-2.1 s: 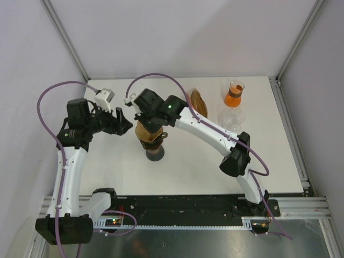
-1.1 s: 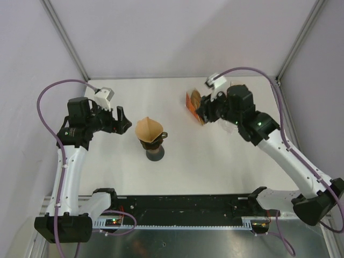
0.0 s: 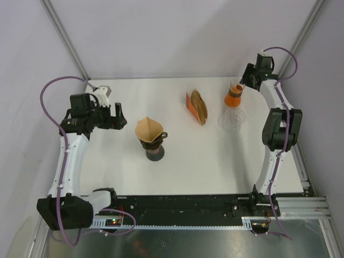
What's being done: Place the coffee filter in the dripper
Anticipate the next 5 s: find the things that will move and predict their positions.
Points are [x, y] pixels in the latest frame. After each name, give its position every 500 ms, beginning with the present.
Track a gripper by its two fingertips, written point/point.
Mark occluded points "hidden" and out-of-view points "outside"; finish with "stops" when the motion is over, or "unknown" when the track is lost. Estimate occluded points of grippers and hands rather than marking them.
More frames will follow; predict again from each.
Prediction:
orange glass carafe: [234, 94] [236, 93] [245, 79] [207, 117] [199, 143] [196, 147] stops
robot's right gripper: [241, 82]/[248, 85] [244, 89]/[244, 89] [256, 74]/[256, 74] [211, 107]/[211, 107] [204, 133]/[204, 133] [202, 139]/[202, 139] [205, 128]/[215, 125] [241, 113]/[253, 116] [235, 123]/[245, 125] [231, 127]/[238, 127] [236, 126]/[237, 126]

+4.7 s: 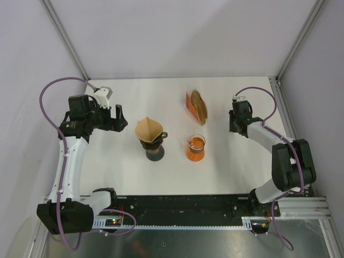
clear glass dripper: [232, 119] [232, 119] [222, 109] [204, 129] [196, 137] stops
robot's left gripper: [110, 119]/[127, 123] [110, 119]/[127, 123] [110, 119]/[127, 123] [109, 119]/[126, 122] [109, 119]/[126, 122] [109, 119]/[126, 122] [109, 119]/[126, 122] [109, 119]/[126, 123] [107, 118]/[124, 122] [104, 115]/[121, 118] [104, 115]/[122, 118]
robot's right gripper: [233, 127]/[237, 127] [237, 126]/[239, 126] [219, 119]/[221, 118] [206, 148]/[208, 146] [206, 145]/[208, 144] [207, 145]/[208, 144] [204, 148]/[211, 141] [206, 125]/[214, 118] [205, 90]/[210, 89] [197, 103]/[199, 102] [195, 105]/[198, 104]

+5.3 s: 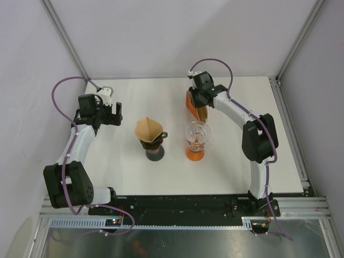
brown paper coffee filter: [199, 106] [199, 106] [199, 106] [199, 99] [208, 92] [201, 89] [197, 90] [197, 90] [196, 91] [192, 95] [188, 94]
robot's left gripper: [104, 115]/[121, 118] [104, 114]/[121, 117] [104, 114]/[121, 117] [106, 116]/[122, 119] [118, 107]/[135, 116] [149, 75]/[166, 93] [183, 88]/[197, 107] [183, 87]/[193, 101] [185, 87]/[190, 93] [183, 89]/[183, 89] [181, 88]/[181, 88]
robot's right gripper: [196, 105]/[198, 104] [196, 104]/[197, 104] [195, 103]/[195, 103] [199, 94]/[199, 94] [209, 85]/[209, 85] [205, 81]/[205, 81] [195, 84]/[195, 84] [195, 84]/[195, 84] [193, 85]/[193, 85] [194, 89]/[202, 89] [184, 101]/[196, 99]

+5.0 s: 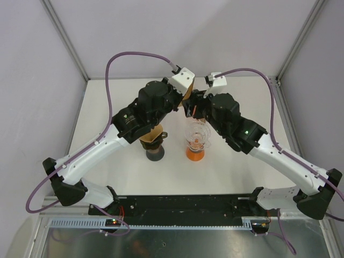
brown paper coffee filter: [188, 94] [193, 94] [197, 102] [197, 121] [197, 131] [197, 131] stops
robot's left gripper: [181, 88]/[181, 88] [179, 89]/[179, 89] [183, 100]/[183, 100] [189, 118]/[189, 118] [190, 126]/[190, 126] [191, 129]/[191, 129] [189, 128]/[189, 128] [186, 124]/[190, 127] [186, 122]/[190, 126] [186, 122]/[190, 126] [183, 117]/[193, 127]
robot's right gripper: [183, 101]/[195, 99] [199, 94]/[199, 94] [207, 106]/[207, 106] [206, 130]/[212, 128] [207, 127]/[212, 125] [207, 124]/[209, 124] [208, 125]/[208, 125] [204, 128]/[204, 128] [204, 129]/[204, 129] [202, 126]/[208, 125] [199, 119]/[206, 117]

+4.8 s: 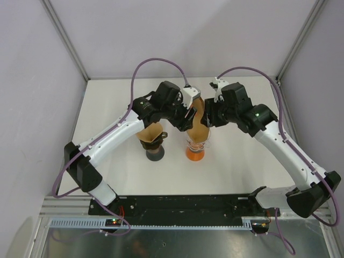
robot's left gripper: [184, 119]/[192, 127] [182, 116]/[193, 126] [179, 112]/[190, 123] [157, 96]/[173, 108] [143, 92]/[160, 103] [161, 110]/[171, 116] [172, 119]/[178, 121] [176, 122]/[181, 124] [180, 125]/[185, 127] [184, 128]/[186, 128] [185, 127]/[186, 128]
robot's right gripper: [201, 121]/[209, 120] [199, 120]/[199, 120] [197, 127]/[197, 127] [195, 134]/[195, 134] [195, 136]/[195, 136] [195, 136]/[195, 136] [194, 136]/[194, 136] [194, 135]/[194, 135] stops

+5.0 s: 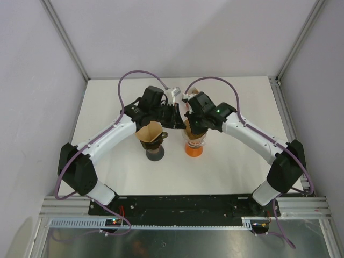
robot's left gripper: [185, 127]/[186, 128] [186, 128]/[186, 128] [186, 128]/[186, 128] [184, 128]/[187, 129] [183, 126]/[188, 128] [182, 122]/[190, 124] [144, 85]/[163, 90] [78, 102]/[97, 96] [78, 130]/[96, 123] [87, 133]/[105, 128] [90, 132]/[107, 128]
robot's right gripper: [193, 132]/[193, 132] [190, 123]/[192, 123] [201, 120]/[212, 117] [206, 128]/[208, 127] [204, 127]/[207, 127] [200, 126]/[209, 125] [216, 102]/[235, 100] [245, 104]/[263, 108] [240, 122]/[258, 126] [240, 131]/[257, 134] [241, 130]/[258, 133]

